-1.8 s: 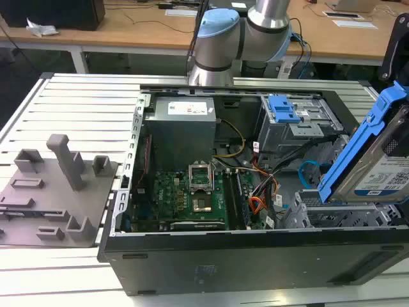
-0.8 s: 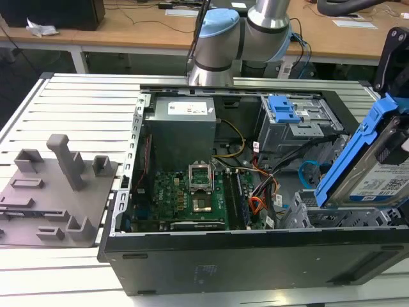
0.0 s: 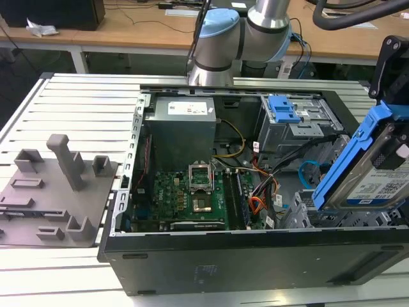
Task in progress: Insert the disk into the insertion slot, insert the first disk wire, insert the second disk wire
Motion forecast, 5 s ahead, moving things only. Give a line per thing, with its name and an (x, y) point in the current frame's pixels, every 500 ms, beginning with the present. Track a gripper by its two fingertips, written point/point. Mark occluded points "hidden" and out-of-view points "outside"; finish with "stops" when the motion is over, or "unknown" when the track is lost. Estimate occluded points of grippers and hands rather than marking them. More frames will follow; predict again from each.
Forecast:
hard disk in blue caddy: (385, 166) (383, 169) (381, 172) (380, 175) (378, 177) (377, 177) (375, 168) (372, 164) (369, 161) (368, 163) (366, 165)
gripper: (371, 143)/(384, 160) (369, 146)/(381, 163) (367, 148)/(379, 166) (365, 151)/(377, 168) (363, 153)/(375, 170) (362, 155)/(373, 172) (360, 149)/(371, 165) (356, 141)/(366, 156) (352, 143)/(362, 158) (351, 144)/(361, 159) (349, 146)/(358, 161)

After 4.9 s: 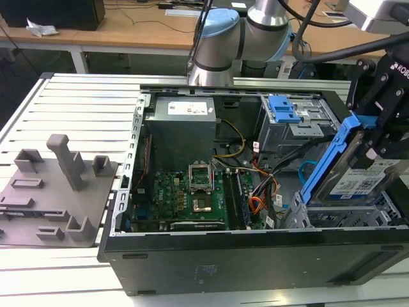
hard disk in blue caddy: (367, 164) (365, 166) (363, 168) (360, 171) (358, 174) (355, 177) (352, 182) (344, 193) (336, 205) (328, 216) (327, 219)
gripper: (349, 146)/(359, 161) (347, 149)/(356, 164) (345, 152)/(354, 167) (343, 155)/(352, 170) (341, 158)/(350, 173) (339, 161)/(347, 176) (337, 164)/(345, 179) stops

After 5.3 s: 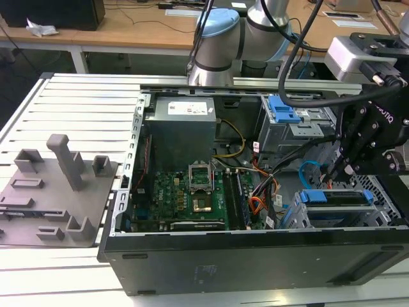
gripper: (338, 169)/(342, 176) (340, 172)/(340, 173) (347, 172)/(347, 172) (345, 176)/(345, 177) (341, 183)/(342, 183) (347, 185)/(347, 185) (349, 185)/(349, 186) (349, 185)/(349, 186) (349, 185)/(349, 186) (353, 185)/(353, 185) (355, 183)/(355, 183)

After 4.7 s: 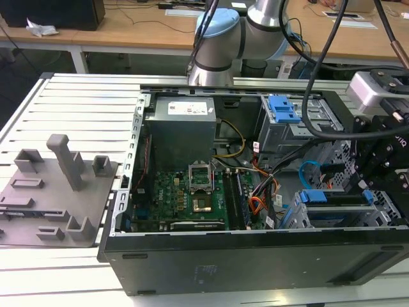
gripper: (353, 185)/(353, 185) (357, 180)/(357, 180) (363, 173)/(363, 173) (363, 173)/(363, 173) (359, 166)/(368, 180) (353, 156)/(361, 170) (350, 152)/(358, 164) (349, 151)/(358, 164) (348, 152)/(358, 164) (346, 152)/(356, 165) (344, 155)/(354, 167)

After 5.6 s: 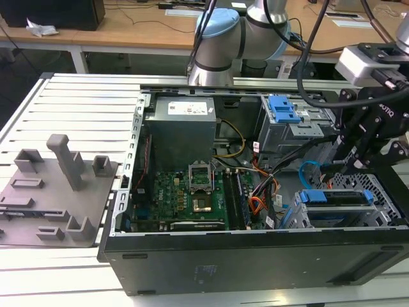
multicoloured disk power wire with black connector: (330, 173) (330, 173) (330, 173) (330, 173) (330, 173) (332, 174) (333, 174) (334, 175) (334, 176) (335, 178) (337, 181)
gripper: (339, 156)/(349, 168) (336, 156)/(345, 169) (336, 161)/(344, 173) (335, 161)/(342, 173) (337, 165)/(340, 170) (338, 166)/(340, 169) (342, 165)/(344, 169) (345, 165)/(347, 169) (346, 167)/(348, 170) (348, 171)/(350, 174) (351, 175)/(353, 179)

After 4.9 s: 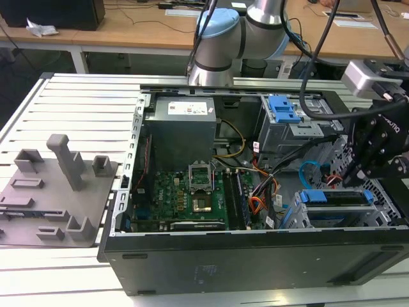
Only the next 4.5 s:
gripper: (350, 174)/(352, 178) (352, 177)/(354, 181) (353, 180)/(355, 184) (351, 181)/(353, 185) (350, 182)/(352, 185) (350, 182)/(352, 186) (351, 183)/(353, 187) (350, 184)/(352, 188) (349, 182)/(353, 190) (357, 172)/(362, 180)

